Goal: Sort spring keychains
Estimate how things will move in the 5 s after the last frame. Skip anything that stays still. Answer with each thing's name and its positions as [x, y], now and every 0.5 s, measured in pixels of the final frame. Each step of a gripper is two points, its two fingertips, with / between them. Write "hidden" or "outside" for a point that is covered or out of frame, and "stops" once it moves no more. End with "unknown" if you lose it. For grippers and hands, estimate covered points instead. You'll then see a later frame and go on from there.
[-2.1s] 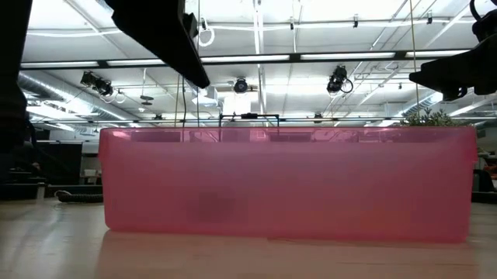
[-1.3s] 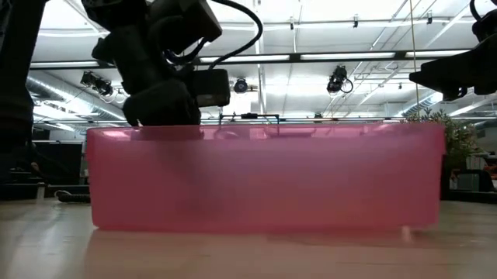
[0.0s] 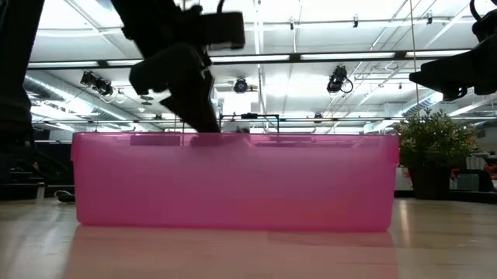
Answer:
translucent pink plastic bin: [235, 181] [235, 181] [227, 183] [214, 181] [214, 181] [221, 182] [228, 182] [228, 182] [233, 182] [240, 182] [247, 182]
left gripper: [221, 153]/[226, 151] [242, 145]/[246, 143] [220, 161]/[224, 159] [175, 113]/[180, 111] [109, 57]/[158, 91] [204, 108]/[226, 126] [299, 159]/[294, 161] [343, 124]/[322, 143] [325, 165]/[312, 172] [284, 183]/[279, 182] [209, 164]/[210, 161]

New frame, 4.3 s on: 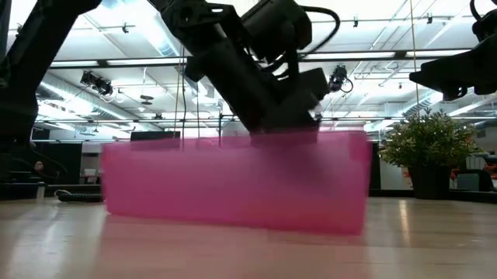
translucent pink plastic bin: [237, 182] [244, 182] [252, 182] [259, 182] stops
black spring keychain: [81, 198] [81, 198] [81, 198] [81, 198] hidden hidden hidden hidden hidden hidden [182, 107]
left gripper: [315, 190]/[307, 190] [239, 172]/[238, 169] [163, 153]/[169, 149] [88, 135]/[100, 128] [120, 107]/[128, 102] [151, 79]/[155, 76] [160, 113]/[164, 110] [162, 157]/[166, 155] [162, 188]/[169, 186] [167, 157]/[173, 155] [182, 107]/[184, 106]

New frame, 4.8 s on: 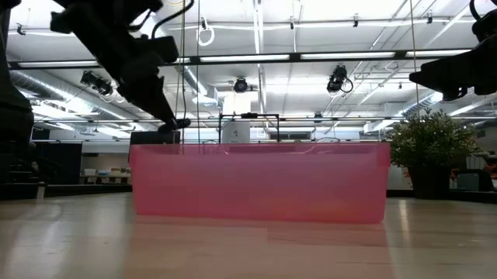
translucent pink plastic bin: [259, 182] [259, 182] [259, 182] [259, 182] [255, 182] [244, 182] [236, 181] stops
black spring keychain: [174, 126] [199, 71] [210, 145] [215, 208] [214, 206] [211, 201] [221, 167] [257, 88] [268, 105] hidden hidden
left gripper: [172, 127]/[175, 124] [203, 67]/[202, 70] [207, 51]/[207, 62] [216, 69]/[216, 85] [223, 114]/[223, 127] [216, 158]/[219, 162] [222, 160]/[227, 158] [258, 85]/[262, 83] [263, 103]/[268, 101] [234, 96]/[239, 94] [154, 96]/[165, 91]

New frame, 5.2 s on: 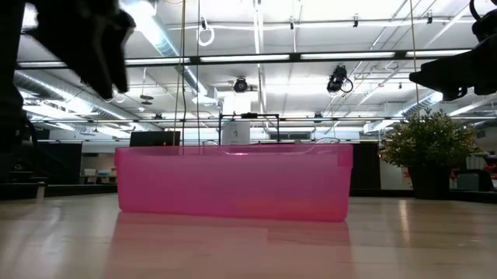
translucent pink plastic bin: [234, 181] [241, 181] [302, 182] stops
yellow spring keychain: hidden hidden hidden hidden hidden hidden hidden [159, 150] [195, 97] [229, 69] [236, 71]
left gripper: [107, 99]/[124, 92] [113, 181]/[120, 178] [137, 176]/[143, 174] [160, 165]/[165, 163] [180, 157]/[184, 154] [184, 172]/[190, 170] [172, 182]/[178, 181] [160, 142]/[164, 140] [196, 83]/[197, 84] [229, 49]/[227, 53] [235, 51]/[233, 55]

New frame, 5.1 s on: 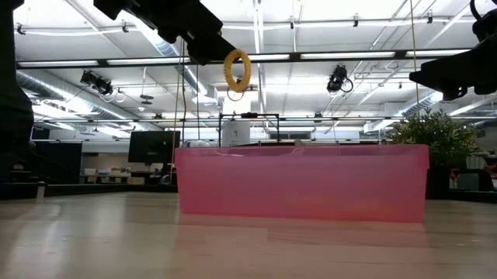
yellow spring keychain: [238, 72] [238, 72] [234, 78] [230, 80] [230, 79] [242, 75] [260, 61] [271, 53] [261, 81] hidden hidden
left gripper: [236, 51]/[234, 56] [236, 51]/[234, 56] [230, 59]/[228, 63] [228, 60]/[226, 64] [228, 59]/[226, 62] [239, 55]/[236, 59] [254, 42]/[253, 47] [263, 32]/[264, 40] [251, 44]/[259, 65] [250, 46]/[260, 67] [250, 40]/[260, 67]

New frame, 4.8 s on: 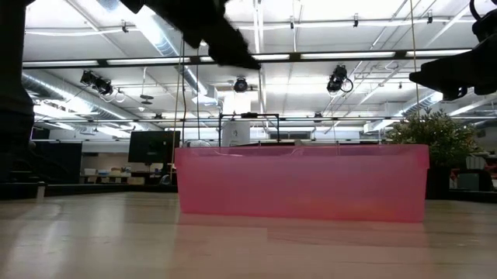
left gripper: [248, 47]/[260, 68] [252, 31]/[258, 67] [254, 25]/[256, 67] [243, 23]/[250, 64] [190, 29]/[212, 63] [147, 27]/[172, 58] [126, 36]/[151, 63] [133, 83]/[155, 99] stops
right gripper: [421, 67]/[409, 77] [421, 67]/[409, 77] [421, 67]/[409, 77] [421, 67]/[409, 77] [421, 66]/[409, 76] [421, 64]/[409, 74] [421, 60]/[409, 71] [420, 48]/[408, 63] [423, 6]/[408, 22] [481, 74]/[465, 85] [495, 136]/[487, 139]

